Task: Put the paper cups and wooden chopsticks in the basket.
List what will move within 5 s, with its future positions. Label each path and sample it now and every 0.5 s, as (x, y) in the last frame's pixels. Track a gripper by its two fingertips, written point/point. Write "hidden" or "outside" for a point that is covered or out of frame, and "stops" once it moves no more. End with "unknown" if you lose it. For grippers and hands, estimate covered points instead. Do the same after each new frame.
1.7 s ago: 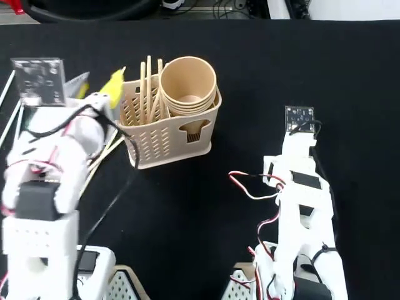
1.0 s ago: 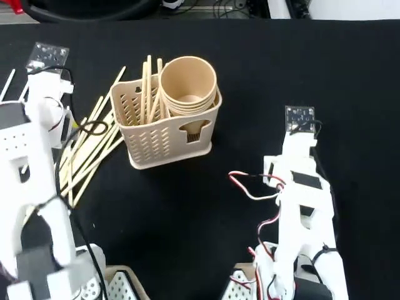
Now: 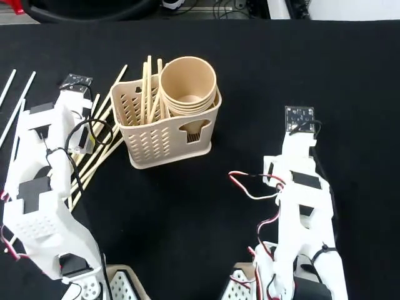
wooden chopstick: (101, 108) (72, 109) (46, 107) (32, 107) (30, 109) (30, 111) (22, 100) (44, 52) (85, 57) (108, 74) (119, 99)
wooden chopstick: (78, 141) (69, 138) (49, 126) (36, 117) (34, 116) (34, 118) (24, 105) (50, 64) (90, 69) (121, 79) (145, 91)
wooden chopstick: (83, 148) (71, 144) hidden (26, 105) (61, 126) (105, 151) (124, 154) stops
wooden chopstick: (83, 153) hidden hidden (36, 122) (46, 130) (57, 141) (63, 144) stops
wooden chopstick: (69, 160) (67, 157) hidden hidden hidden (50, 163) (51, 154) stops
left gripper: (65, 137)/(89, 149) (65, 139)/(75, 142) (46, 130)/(53, 131) (35, 116)/(42, 116) (28, 107)/(35, 106) (21, 100)/(28, 98) (6, 89)/(14, 84) (38, 54)/(49, 47) (79, 56)/(89, 51) (79, 66)/(95, 61) (52, 80)/(78, 74)

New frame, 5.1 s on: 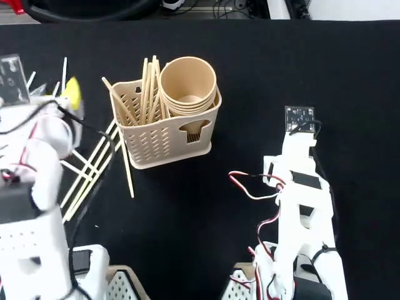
wooden chopstick: (51, 154) (51, 154) (51, 153) (52, 145) (43, 150) (38, 146) (29, 135) (46, 104) (79, 70) (97, 72) (125, 97)
wooden chopstick: (14, 114) (14, 114) (14, 114) (14, 114) (15, 116) hidden hidden hidden (70, 52) (89, 54) (127, 97)
wooden chopstick: (42, 127) (42, 127) (43, 127) (44, 127) (25, 119) hidden hidden hidden (75, 63) (94, 65) (126, 99)
wooden chopstick: hidden hidden (14, 149) (14, 149) (12, 150) hidden (7, 152) hidden (7, 152) stops
wooden chopstick: hidden (50, 163) (50, 163) (49, 162) (61, 164) stops
wooden chopstick: hidden (36, 200) (36, 200) (36, 200) (43, 202) stops
left gripper: (47, 83)/(74, 77) (31, 116)/(61, 117) (20, 123)/(48, 122) (21, 124)/(44, 124) (24, 123)/(32, 124) (20, 116)/(27, 117) (4, 100)/(11, 99) (25, 76)/(33, 72) (71, 64)/(81, 60) (91, 67)/(101, 63) (101, 74)/(121, 69)

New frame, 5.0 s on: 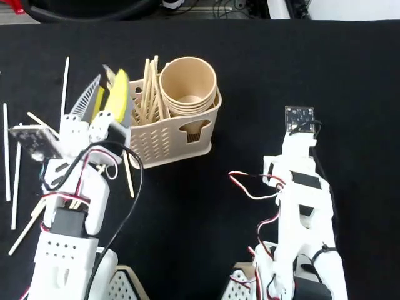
wooden chopstick: (7, 152) (7, 152) (7, 152) (7, 152) (7, 152) (9, 151) (8, 150) (2, 146) (0, 141) hidden hidden
wooden chopstick: (17, 176) hidden hidden (17, 176) (17, 176) hidden (10, 157) (2, 155) (0, 156) hidden hidden
left gripper: (101, 74)/(121, 69) (51, 96)/(86, 87) (19, 122)/(44, 117) (0, 142)/(20, 140) (0, 153)/(22, 151) (1, 144)/(20, 142) (4, 143)/(13, 143) (0, 135)/(5, 136) (0, 116)/(3, 115) (4, 86)/(12, 84) (23, 60)/(34, 57)

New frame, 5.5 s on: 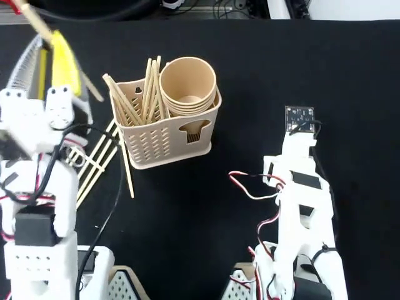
wooden chopstick: (53, 43) (109, 39) (116, 49) (127, 99) stops
wooden chopstick: (60, 51) (112, 51) (121, 67) (130, 100) stops
wooden chopstick: (64, 165) (64, 165) (64, 165) (64, 165) (64, 165) (64, 165) (64, 165) (64, 165) (61, 166) (58, 168) (56, 169)
wooden chopstick: (44, 203) (44, 203) (44, 203) (44, 203) hidden (44, 203) (44, 203) (44, 203) (41, 205) (37, 206) (35, 208)
left gripper: (42, 34)/(56, 31) (101, 28)/(113, 27) (112, 52)/(124, 51) (101, 73)/(125, 71) (45, 137)/(76, 141) (41, 150)/(69, 157) (45, 151)/(71, 163) (49, 151)/(71, 167) (41, 149)/(63, 163) (33, 146)/(55, 159) (33, 149)/(55, 163)

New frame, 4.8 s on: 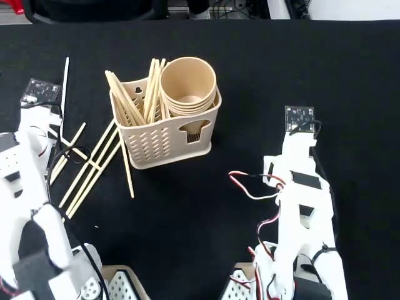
wooden chopstick: (64, 140) (64, 140) (64, 137) (47, 132) (25, 129) (11, 122) hidden (16, 30) (51, 34) (79, 36) (88, 40)
wooden chopstick: (56, 169) (56, 169) (56, 166) (44, 164) (26, 151) (13, 132) hidden (0, 16) (51, 37) (87, 49) (96, 56)
wooden chopstick: (35, 208) (35, 208) (33, 206) (29, 193) hidden (31, 161) (31, 160) hidden hidden hidden hidden
left gripper: (28, 145)/(50, 157) (41, 155)/(64, 172) (48, 159)/(62, 170) (38, 158)/(46, 164) (21, 148)/(28, 152) (6, 134)/(14, 136) (0, 119)/(4, 118) (0, 53)/(0, 50) (33, 23)/(41, 19) (62, 29)/(74, 25) (74, 34)/(86, 30)

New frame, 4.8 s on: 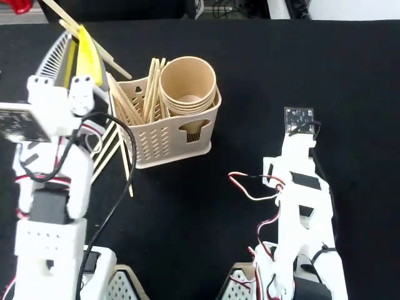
wooden chopstick: (84, 36) (93, 47) (98, 53) (121, 103) stops
wooden chopstick: (91, 47) (105, 68) (112, 80) (122, 111) stops
left gripper: (69, 29)/(81, 24) (82, 42)/(92, 39) (105, 58)/(118, 57) (82, 75)/(101, 73) (42, 93)/(58, 89) (19, 111)/(26, 106) (0, 127)/(1, 122) (0, 134)/(1, 131) outside outside outside

